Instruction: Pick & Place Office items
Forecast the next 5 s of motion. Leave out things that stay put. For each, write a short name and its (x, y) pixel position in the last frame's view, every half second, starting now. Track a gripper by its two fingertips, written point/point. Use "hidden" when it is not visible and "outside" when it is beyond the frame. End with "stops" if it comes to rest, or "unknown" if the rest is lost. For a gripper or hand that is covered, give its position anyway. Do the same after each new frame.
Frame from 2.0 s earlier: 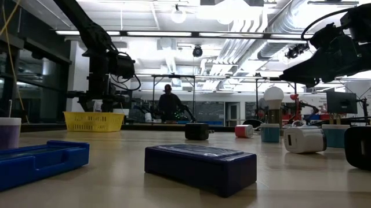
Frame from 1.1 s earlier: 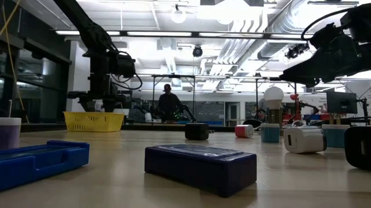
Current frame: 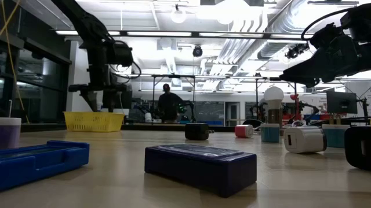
robot's left gripper: (97, 112)/(110, 113) (102, 102)/(113, 101) (116, 99)/(124, 96) (127, 94)/(130, 88) (151, 77)/(149, 71) (176, 74)/(171, 64) (174, 79)/(154, 72) (175, 105)/(144, 106) (182, 111)/(141, 116) (202, 126)/(162, 136) (198, 146)/(161, 161)

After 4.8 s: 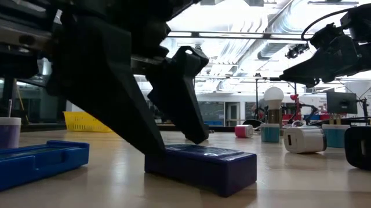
dark navy rectangular box: (201, 168) (201, 168) (204, 153) (209, 133) (213, 113) (199, 102) (175, 97) (142, 96) (124, 102) (105, 109) hidden
robot's left gripper: (201, 134)/(163, 146) (196, 156)/(158, 173) (193, 158)/(162, 173) (192, 159)/(165, 172) (206, 125)/(192, 128) (186, 108)/(184, 107) (169, 101)/(171, 100) (125, 91)/(131, 91) (98, 93)/(106, 94) (93, 102)/(102, 103) (94, 119)/(104, 120)

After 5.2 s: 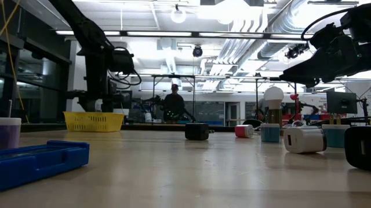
robot's left gripper: (95, 120)/(105, 121) (95, 120)/(105, 121) (95, 120)/(105, 121) (95, 120)/(105, 121) (93, 120)/(108, 122) (95, 115)/(110, 116) (99, 103)/(113, 103) (104, 102)/(117, 101) (114, 94)/(125, 93) (123, 83)/(130, 81) (130, 77)/(133, 73)

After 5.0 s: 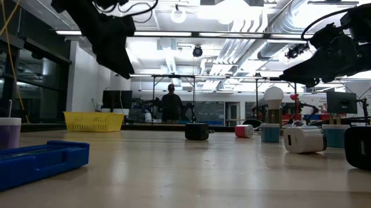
robot's left gripper: (130, 77)/(133, 73) (130, 72)/(131, 65) (141, 58)/(133, 48) (134, 48)/(104, 23) (109, 55)/(99, 18) (95, 16)/outside (84, 37)/outside (40, 61)/(73, 22) (39, 57)/(88, 26) (24, 40)/(79, 15) (21, 99)/(77, 85)

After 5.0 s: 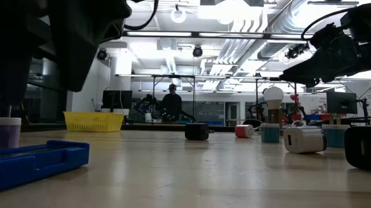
blue plastic whiteboard eraser: (38, 164) (38, 164) (38, 164) (38, 164) (38, 164) (35, 163) (32, 163) (29, 162) (43, 131) (66, 73) (94, 54)
robot's left gripper: (21, 99)/(77, 85) (33, 131)/(91, 121) (24, 155)/(84, 149) (32, 159)/(90, 155) (33, 159)/(90, 155) (38, 158)/(75, 157) (36, 158)/(72, 157) (35, 158)/(71, 157) (66, 132)/(96, 127) (91, 84)/(111, 77) (106, 62)/(120, 58)

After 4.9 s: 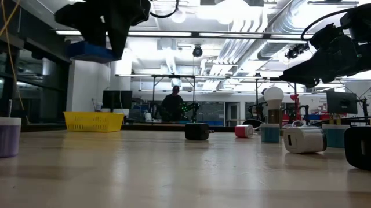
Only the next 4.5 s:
blue plastic whiteboard eraser: (92, 53) (112, 62) (118, 75) (114, 81) (106, 92) (99, 104) hidden hidden hidden hidden
robot's left gripper: (104, 63)/(119, 58) (119, 68)/(130, 66) (121, 79)/(130, 78) (114, 85)/(123, 85) (100, 92)/(109, 92) (95, 103)/(103, 103) (95, 114)/(104, 115) (94, 115)/(103, 115) (94, 115)/(102, 115) (94, 119)/(103, 119)

